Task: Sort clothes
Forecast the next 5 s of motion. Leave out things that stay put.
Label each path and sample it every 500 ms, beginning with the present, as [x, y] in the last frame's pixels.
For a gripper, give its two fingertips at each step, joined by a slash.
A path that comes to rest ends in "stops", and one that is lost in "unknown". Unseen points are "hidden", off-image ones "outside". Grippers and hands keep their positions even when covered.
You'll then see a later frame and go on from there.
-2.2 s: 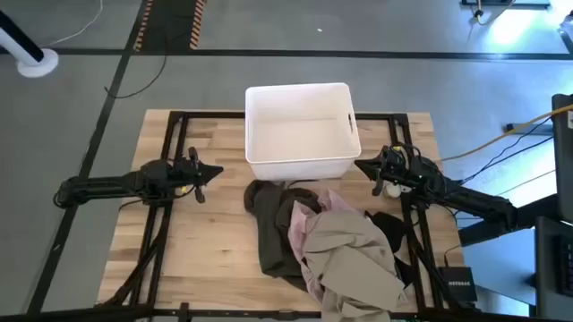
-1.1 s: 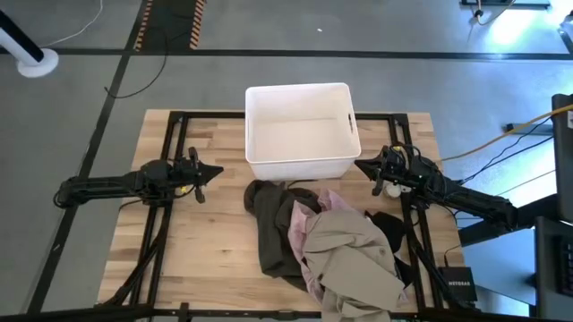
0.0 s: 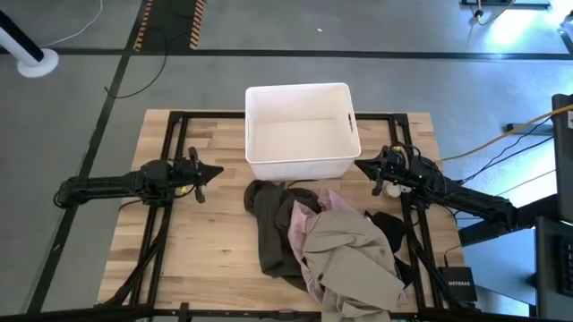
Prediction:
robot's left gripper: [224, 169]/[224, 170] [203, 148]/[203, 149] [206, 133]/[206, 134] [226, 140]/[226, 141] stops
robot's right gripper: [355, 163]/[355, 162] [355, 163]/[355, 162] [355, 163]/[355, 162] [379, 157]/[378, 155] [369, 150]/[369, 148] [343, 191]/[343, 189] [328, 240]/[328, 238] [321, 261]/[318, 242] [326, 267]/[322, 246] [330, 267]/[325, 247] [336, 250]/[333, 238]

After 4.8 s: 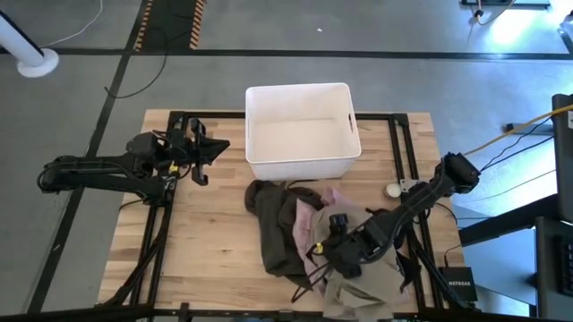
beige garment: [355, 262] [357, 258] [357, 260] [358, 260] [358, 260] [359, 256] [359, 253] [360, 249] [348, 202] [335, 159] [322, 116]
robot's right gripper: [334, 256]/[330, 237] [333, 245]/[333, 244] [332, 235]/[332, 234] [323, 248]/[322, 234] [318, 251]/[314, 233] [319, 240]/[319, 239] [322, 229]/[322, 229] [331, 192]/[331, 192] [354, 117]/[354, 116] [375, 30]/[376, 29] outside

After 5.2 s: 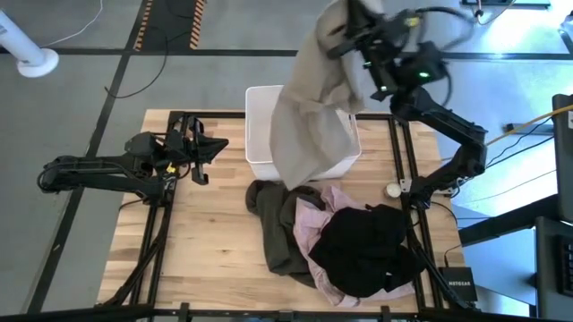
beige garment: [317, 98] [307, 117] [296, 136] [295, 131] stops
black garment: [365, 251] [365, 251] [365, 251] [365, 251] [365, 251] [365, 251] [365, 251] [365, 251] [365, 248] [362, 247] [362, 232]
robot's right gripper: outside [306, 73]/[307, 72] [303, 104]/[304, 102] [318, 130]/[324, 115] [343, 215]/[342, 198] [356, 255]/[355, 237] [367, 260]/[367, 244] [359, 255]/[356, 240] [358, 247]/[358, 246] [346, 239]/[346, 238] [337, 179]/[337, 177]

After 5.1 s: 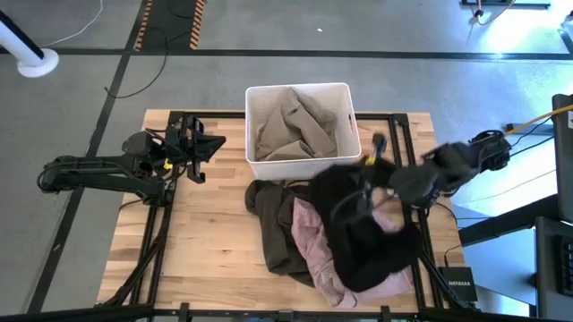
black garment: [362, 230] [331, 149] [345, 98] [330, 94] [313, 111] [309, 128] [310, 131] [310, 131] [309, 130] stops
robot's right gripper: [337, 168]/[337, 166] [354, 74]/[355, 72] outside outside [310, 45]/[311, 44] [318, 99]/[322, 93] [342, 148]/[347, 136] [350, 174]/[356, 161] [357, 164]/[359, 161] [345, 139]/[346, 139] [321, 118]/[324, 113]

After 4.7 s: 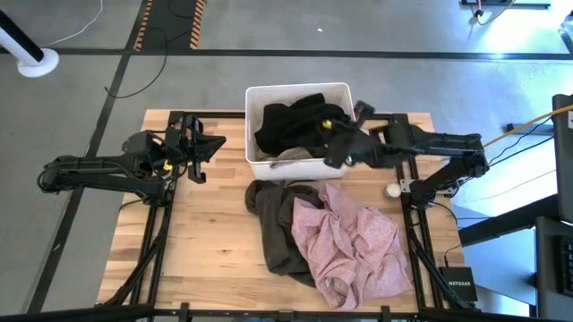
pink shirt: [348, 249] [348, 249] [348, 249] [348, 249] [348, 249] [349, 247] [351, 244] [352, 242] [349, 243] [343, 223] [332, 155]
robot's left gripper: [226, 138]/[226, 139] [226, 138]/[226, 139] [226, 139]/[226, 140] [226, 138]/[226, 139] [227, 140]/[227, 141] [231, 145]/[231, 146] [231, 151]/[231, 152] stops
robot's right gripper: [332, 123]/[333, 123] [323, 121]/[328, 112] [329, 204]/[330, 189] [339, 267]/[338, 252] [325, 288]/[323, 272] [348, 255]/[349, 241] [341, 248]/[343, 236] [340, 245]/[340, 244] [334, 242]/[335, 241] [329, 194]/[330, 193] [328, 108]/[329, 106]

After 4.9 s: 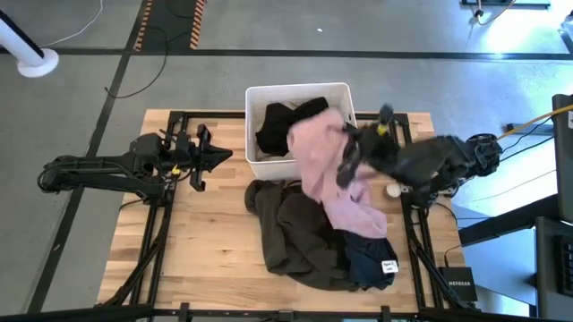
pink shirt: [335, 171] [318, 92] [329, 72] [313, 102] [305, 114] stops
navy garment with white label: [369, 250] [369, 250] [369, 250] [369, 250] [369, 250] [369, 250] [369, 250] [369, 250] [369, 250] [369, 251] [351, 235]
robot's right gripper: [328, 129]/[330, 127] [355, 16]/[357, 14] outside [304, 65]/[305, 64] [303, 116]/[304, 113] [310, 126]/[317, 114] [319, 192]/[323, 175] [353, 240]/[359, 225] [354, 252]/[359, 238] [359, 249]/[360, 247] [352, 239]/[353, 238]

